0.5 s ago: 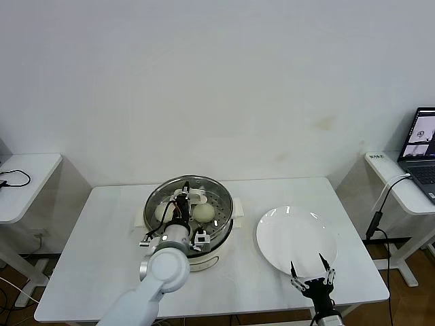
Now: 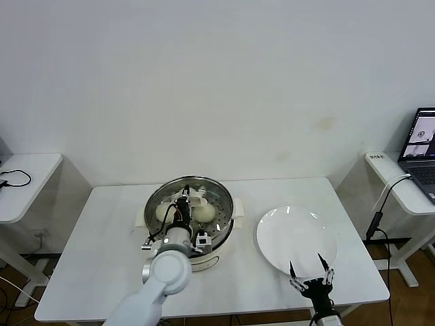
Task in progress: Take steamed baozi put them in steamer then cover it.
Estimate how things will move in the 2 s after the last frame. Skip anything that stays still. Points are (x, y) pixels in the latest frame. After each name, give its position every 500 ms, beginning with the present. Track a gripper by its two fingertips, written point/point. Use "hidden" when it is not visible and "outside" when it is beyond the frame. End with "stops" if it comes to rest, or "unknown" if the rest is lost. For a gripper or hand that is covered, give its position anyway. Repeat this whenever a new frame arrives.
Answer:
robot's left gripper: (187, 185)/(188, 187) (183, 180)/(186, 192) (168, 184)/(178, 204) (121, 206)/(151, 221) (91, 251)/(125, 252)
robot's right gripper: (318, 254)/(291, 261) (316, 255)/(289, 262) (317, 256)/(290, 264) (314, 257)/(286, 265) (308, 264)/(281, 273)

